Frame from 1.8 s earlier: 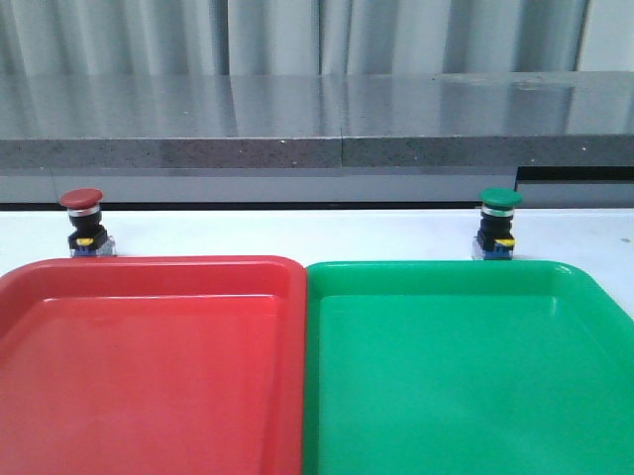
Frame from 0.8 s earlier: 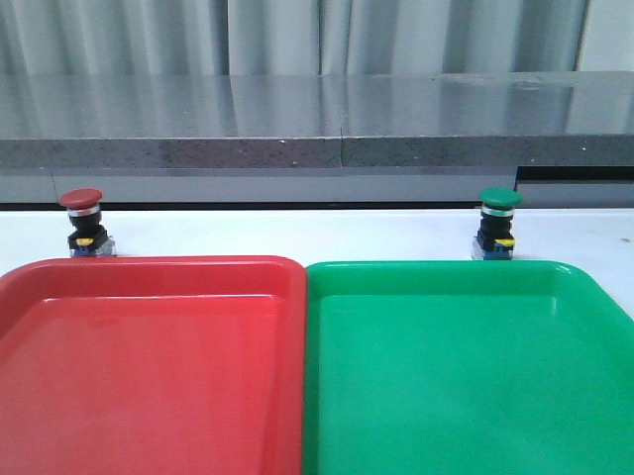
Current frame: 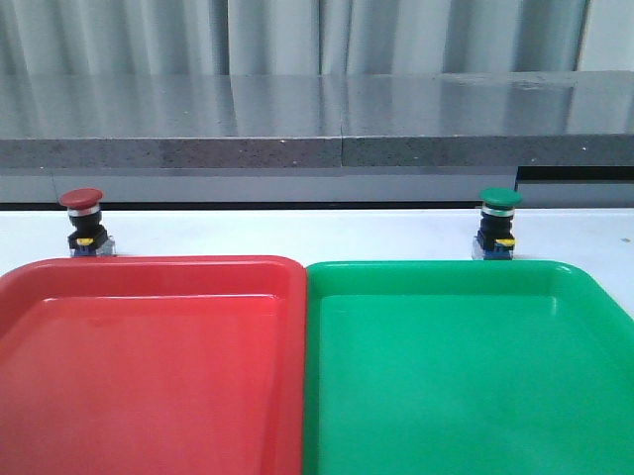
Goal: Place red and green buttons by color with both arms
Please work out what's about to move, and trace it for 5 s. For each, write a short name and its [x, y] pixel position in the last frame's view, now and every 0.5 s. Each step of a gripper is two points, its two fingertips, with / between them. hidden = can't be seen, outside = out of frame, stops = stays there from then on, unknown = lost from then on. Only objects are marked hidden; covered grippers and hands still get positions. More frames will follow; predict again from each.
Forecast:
red push button: [87, 225] [87, 225] [87, 225] [87, 225] [83, 209] [77, 182] [71, 155] [105, 205] [141, 267] [141, 289] [143, 289]
left gripper: outside outside [0, 112]/[68, 110] [28, 179]/[114, 178] [39, 188]/[124, 186] [41, 157]/[108, 155] [42, 127]/[93, 124] [77, 174]/[127, 172] [111, 235]/[164, 233] [105, 262]/[172, 257] [81, 229]/[171, 217]

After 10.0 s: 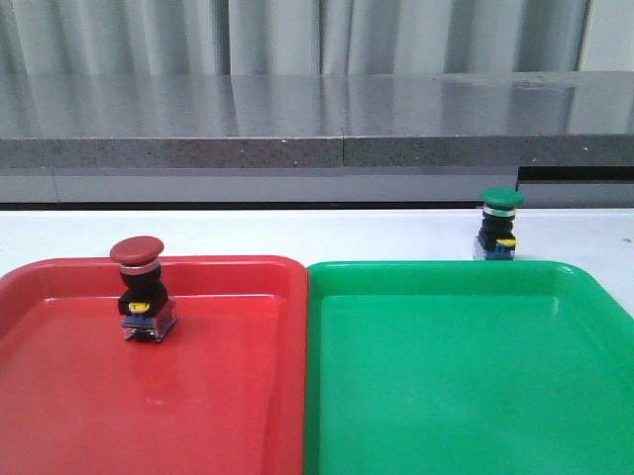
green push button: [496, 226] [496, 226] [496, 226] [496, 226] [496, 226] [496, 226] [496, 226] [501, 226] [512, 165] [487, 202] [476, 265]
right gripper: outside outside outside outside [562, 79]/[632, 77] [513, 122]/[589, 119] [469, 188]/[544, 184] [477, 210]/[525, 205] [489, 145]/[533, 140] [461, 178]/[515, 170] [451, 241]/[502, 235]

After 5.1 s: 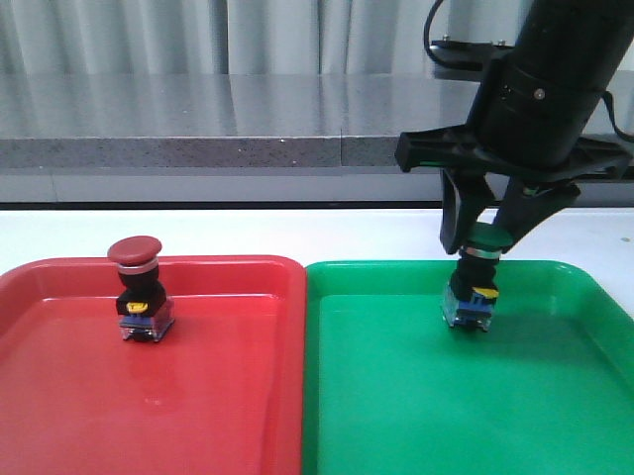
right gripper: [450, 253]/[500, 248] [436, 250]/[511, 247] [428, 218]/[522, 216] [505, 93]/[605, 90] outside outside outside outside outside outside outside

